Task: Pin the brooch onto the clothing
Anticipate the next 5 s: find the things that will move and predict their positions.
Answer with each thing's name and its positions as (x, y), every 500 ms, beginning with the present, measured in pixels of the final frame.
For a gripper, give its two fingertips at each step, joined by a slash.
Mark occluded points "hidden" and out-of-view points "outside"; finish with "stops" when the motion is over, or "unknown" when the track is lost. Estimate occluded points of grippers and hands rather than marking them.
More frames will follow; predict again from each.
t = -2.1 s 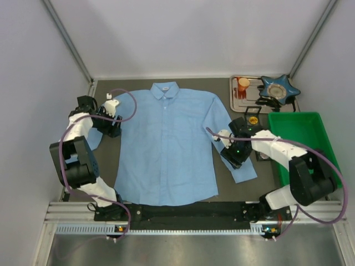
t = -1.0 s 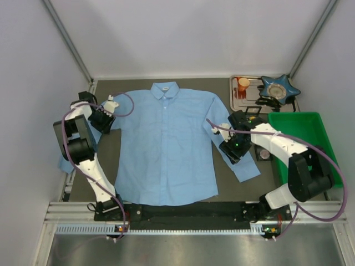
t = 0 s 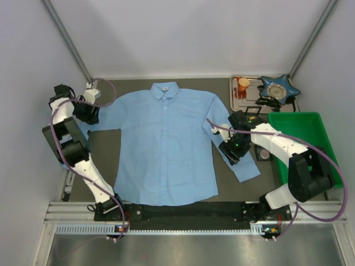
robot's left gripper: (90, 117)/(99, 122) (98, 123)/(104, 127) (99, 128)/(100, 129) (110, 136)/(111, 137) (75, 138)/(86, 142) (72, 156)/(80, 161) (76, 159)/(76, 159) (76, 164)/(76, 164) (89, 167)/(92, 168) (73, 114)/(91, 120) (109, 97)/(125, 104)
robot's right gripper: (232, 164)/(238, 156) (231, 164)/(238, 156) (231, 164)/(237, 157) (231, 164)/(237, 157) (229, 162)/(236, 155) (229, 162)/(236, 155) (229, 161)/(236, 154) (229, 160)/(236, 153) (229, 159)/(238, 149) (227, 135)/(241, 121) (251, 115)/(264, 109)

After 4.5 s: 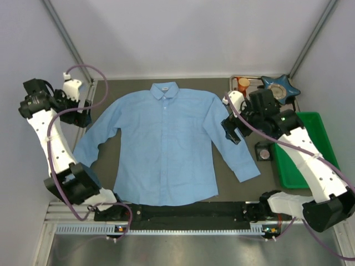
robot's left gripper: (73, 114)/(91, 121) (108, 97)/(125, 103) (124, 108)/(138, 114) (129, 110)/(143, 116) (129, 110)/(143, 116) (130, 111)/(143, 117) stops
robot's right gripper: (227, 136)/(240, 121) (250, 114)/(263, 109) (259, 150)/(268, 146) (262, 159)/(269, 155) (261, 156)/(270, 152) (259, 158)/(268, 153) (259, 157)/(266, 153) (263, 154)/(265, 153) (261, 154)/(268, 151) (259, 155)/(269, 151) (256, 154)/(268, 150)

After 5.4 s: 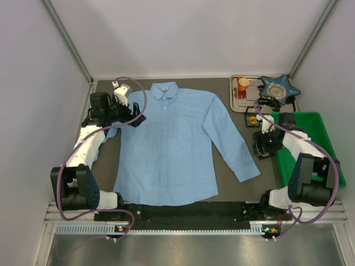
round white brooch: (265, 153) (265, 152) (265, 151) (265, 151) (264, 151) (261, 149) (257, 143) (257, 142) hidden hidden (257, 142)
black square display box: (263, 150) (263, 150) (263, 150) (263, 150) (262, 149) (261, 146) (256, 140) stops
robot's left gripper: (132, 111)/(146, 117) (133, 111)/(146, 117) (135, 112)/(147, 119) (139, 113)/(150, 121) (139, 113)/(150, 121) (139, 112)/(150, 121) (139, 113)/(150, 121) (139, 111)/(150, 119) (138, 107)/(150, 114) stops
robot's right gripper: (255, 153)/(266, 150) (253, 151)/(264, 149) (259, 148)/(268, 143) (263, 145)/(266, 133) (259, 142)/(259, 136) (258, 138)/(258, 137) (253, 134)/(253, 129) (254, 119)/(262, 106) (251, 135)/(264, 135) (254, 146)/(266, 149) (254, 142)/(263, 145)

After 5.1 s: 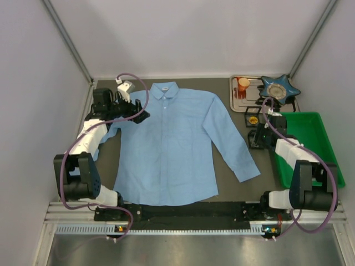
round white brooch: (257, 142) (257, 142) hidden hidden (256, 144) (249, 144) (210, 133) (194, 133) (192, 135) (189, 136) (188, 137)
robot's left gripper: (138, 108)/(150, 114) (138, 109)/(150, 115) (138, 110)/(150, 115) (138, 110)/(149, 116) (138, 110)/(149, 116) (138, 110)/(149, 116) (155, 111)/(163, 115) (172, 120)/(174, 119) (179, 128)/(180, 127) (182, 134)/(183, 132) (185, 136)/(185, 136)
robot's right gripper: (255, 142)/(263, 144) (253, 140)/(261, 142) (252, 140)/(260, 142) (254, 140)/(260, 141) (258, 139)/(258, 139) (252, 141)/(252, 141) (207, 127)/(207, 127) (192, 138)/(192, 138) (188, 141)/(188, 141) stops

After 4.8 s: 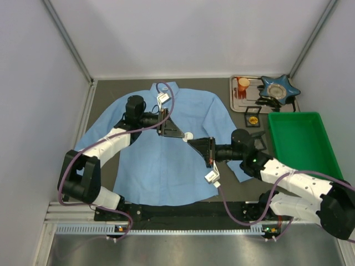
round white brooch: (188, 137) (187, 136) (185, 130) (185, 130) (185, 129) (184, 129) (183, 128) (183, 129) (183, 129) (181, 131) (180, 134)
robot's left gripper: (184, 136)/(185, 135) (185, 134)/(185, 134) (182, 129)/(182, 129) (182, 128)/(182, 128) (182, 128)/(182, 128) (181, 127)/(181, 127) (180, 127)/(180, 127) (180, 127)/(180, 127) (179, 127)/(179, 127) (178, 129)/(178, 129) (177, 133)/(177, 133)
robot's right gripper: (187, 142)/(187, 142) (192, 143)/(189, 132) (196, 115)/(204, 96) (186, 128)/(192, 124) (184, 127)/(190, 123) (183, 127)/(187, 125) (182, 128)/(187, 125) (181, 126)/(184, 125) (182, 127)/(183, 126) (182, 124)/(189, 118) (187, 130)/(188, 124)

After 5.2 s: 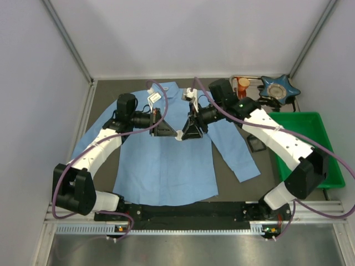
round white brooch: (180, 135) (179, 139) (179, 142) (179, 144) (178, 139) (177, 109) (175, 78) (171, 82) (170, 84) (170, 94) (169, 113)
robot's left gripper: (177, 134)/(177, 134) (177, 135)/(177, 135) (176, 140)/(176, 140) (177, 142)/(177, 142) (177, 142)/(177, 142) (150, 104)/(153, 103) (161, 92)/(163, 91) (168, 88)/(168, 87) (167, 86)/(168, 86) (167, 94)/(167, 94) (169, 121)/(169, 121)
robot's right gripper: (182, 138)/(182, 132) (181, 138)/(181, 136) (186, 140)/(187, 133) (183, 143)/(183, 136) (182, 143)/(182, 143) (180, 102)/(180, 102) (178, 79)/(178, 79) (172, 85)/(172, 85) (171, 87)/(171, 87) (175, 91)/(179, 95) (179, 114)/(181, 109)

